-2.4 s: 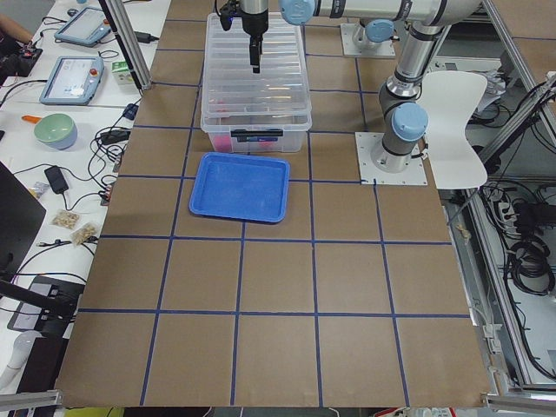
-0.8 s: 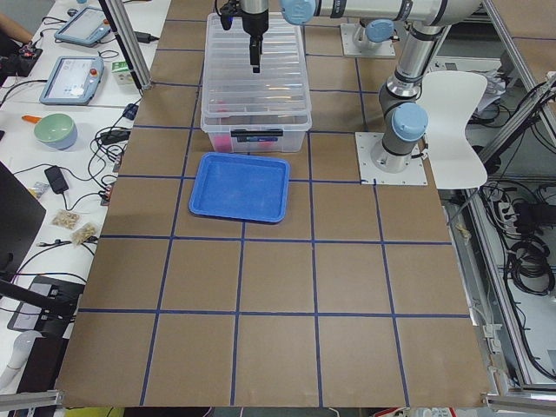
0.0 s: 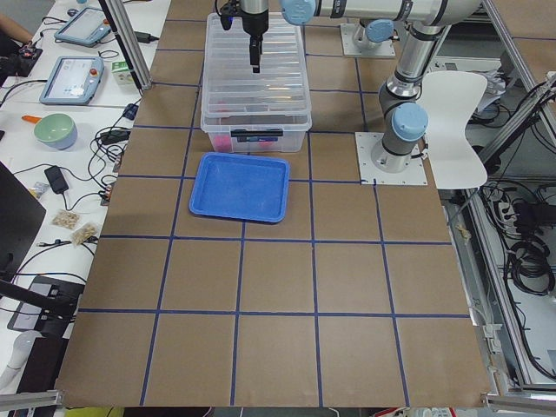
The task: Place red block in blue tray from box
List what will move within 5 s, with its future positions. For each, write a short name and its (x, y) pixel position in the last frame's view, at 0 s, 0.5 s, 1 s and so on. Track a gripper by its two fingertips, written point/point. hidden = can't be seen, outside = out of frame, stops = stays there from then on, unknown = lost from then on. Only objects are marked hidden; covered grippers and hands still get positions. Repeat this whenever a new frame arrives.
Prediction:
clear plastic box lid: (255, 64) (255, 64) (255, 63) (255, 61) (255, 57) (255, 53) (255, 49) (255, 45) (255, 40) (255, 36) (255, 34)
robot's right gripper: (250, 16)/(254, 5) (251, 18)/(255, 7) (250, 19)/(253, 7) (250, 17)/(253, 6) (249, 15)/(253, 3) (249, 12)/(253, 1) (249, 8)/outside (250, 4)/outside outside stops

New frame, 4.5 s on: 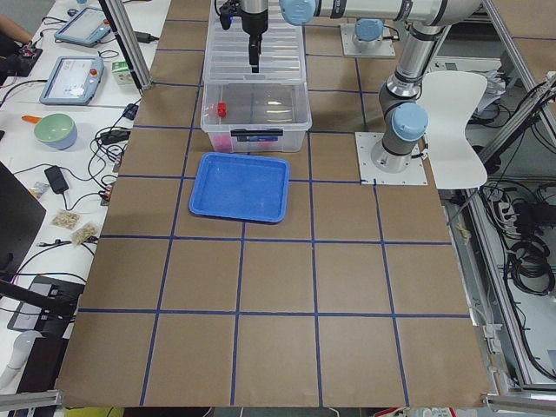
robot's left gripper: (256, 73)/(259, 55) (256, 73)/(259, 55) (256, 73)/(259, 55) (256, 73)/(258, 55) (256, 74)/(259, 56) (255, 92)/(260, 75) (256, 119)/(262, 103) (256, 128)/(262, 112) (254, 131)/(260, 115) (254, 134)/(260, 118) (254, 134)/(259, 123)

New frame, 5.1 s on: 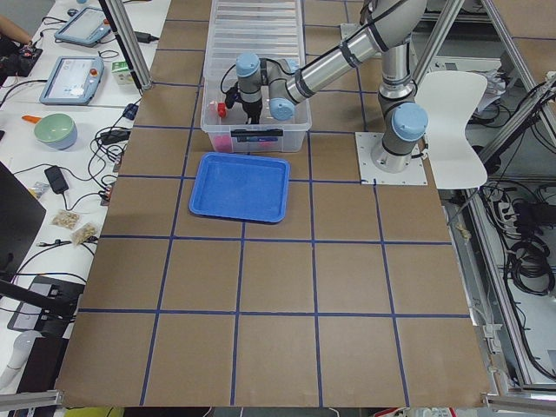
red block: hidden hidden (247, 105) (244, 128) (240, 151) (239, 169) (241, 183) stops
robot's left gripper: (255, 133)/(258, 126) (252, 126)/(254, 120) (247, 106)/(250, 99) (242, 117)/(244, 109) (238, 153)/(241, 145) (239, 179)/(242, 171) (240, 188)/(244, 177) (231, 183)/(238, 162) (228, 150)/(236, 129) (234, 109)/(241, 91) (246, 84)/(252, 67)

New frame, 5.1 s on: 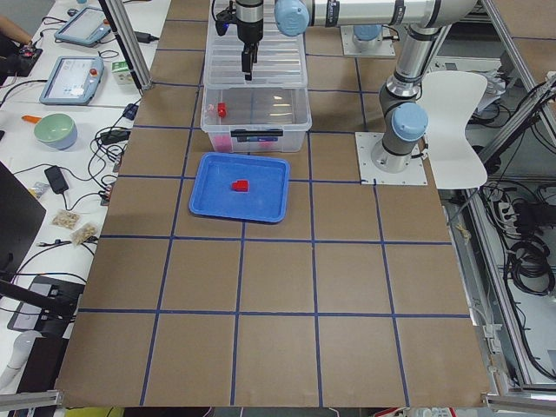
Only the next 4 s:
clear plastic box lid: (255, 40) (255, 45) (255, 51) (255, 55) (255, 59) (255, 62) stops
robot's right gripper: outside (257, 0)/outside (256, 4)/outside (255, 9)/outside (255, 14)/(258, 3) (255, 15)/(259, 4) (254, 14)/(258, 3) outside outside

